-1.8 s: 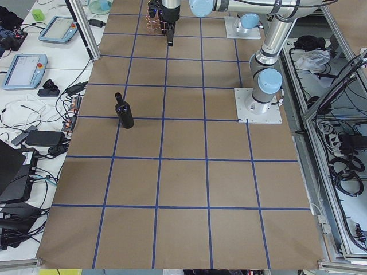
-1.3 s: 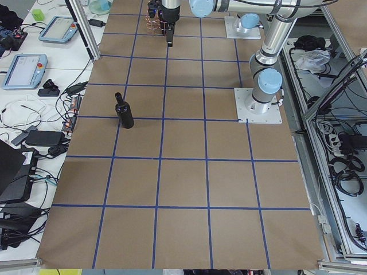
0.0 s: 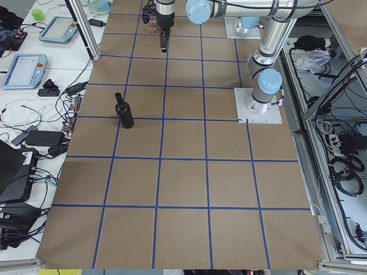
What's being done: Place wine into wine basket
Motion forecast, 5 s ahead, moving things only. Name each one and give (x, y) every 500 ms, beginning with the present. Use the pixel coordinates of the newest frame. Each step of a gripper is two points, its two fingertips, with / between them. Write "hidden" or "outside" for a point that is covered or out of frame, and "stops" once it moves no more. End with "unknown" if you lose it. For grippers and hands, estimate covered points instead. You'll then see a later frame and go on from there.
dark wine bottle: (124, 112) (124, 112) (124, 112) (124, 112) (124, 112) (124, 112) (124, 112) (125, 105) (126, 99) (135, 82) (149, 61)
robot's left gripper: (164, 53)/(167, 40) (148, 68)/(153, 55) (132, 86)/(138, 73) (121, 98)/(128, 85) (118, 102)/(125, 88) (116, 105)/(123, 91) (118, 104)/(122, 95) (119, 103)/(121, 98) (119, 98)/(122, 93) (131, 69)/(132, 65) (148, 48)/(149, 44)

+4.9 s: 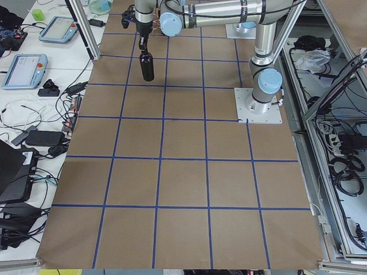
dark wine bottle: (146, 63) (163, 53) (174, 47) (175, 48) stops
robot's left gripper: (145, 52)/(146, 48) (164, 38)/(165, 34) (172, 37)/(174, 34) (174, 41)/(175, 37) (174, 41)/(175, 37) (173, 40)/(175, 29) (167, 29)/(169, 18) (158, 38)/(160, 26) (160, 48)/(161, 36) (166, 53)/(167, 41) (169, 56)/(170, 43)
robot's right gripper: outside outside outside outside outside outside outside (171, 3)/outside (172, 29)/(175, 20) (175, 38)/(178, 28) (177, 38)/(179, 33)

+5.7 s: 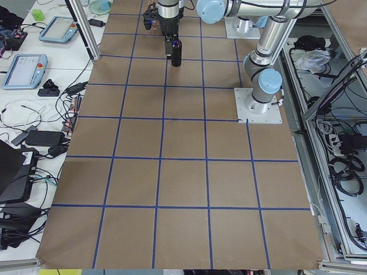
dark wine bottle: (177, 49) (179, 30) (180, 16) hidden hidden hidden hidden hidden hidden hidden hidden
robot's left gripper: (170, 59)/(170, 46) (171, 59)/(172, 46) (172, 57)/(172, 44) (172, 57)/(173, 44) (173, 57)/(174, 44) (174, 57)/(175, 44) (175, 58)/(176, 44) (176, 55)/(177, 42) (179, 46)/(178, 33) (181, 41)/(180, 29) (181, 41)/(182, 29)
robot's right gripper: (175, 37)/(176, 34) (174, 23)/(174, 20) outside outside outside outside outside outside outside stops

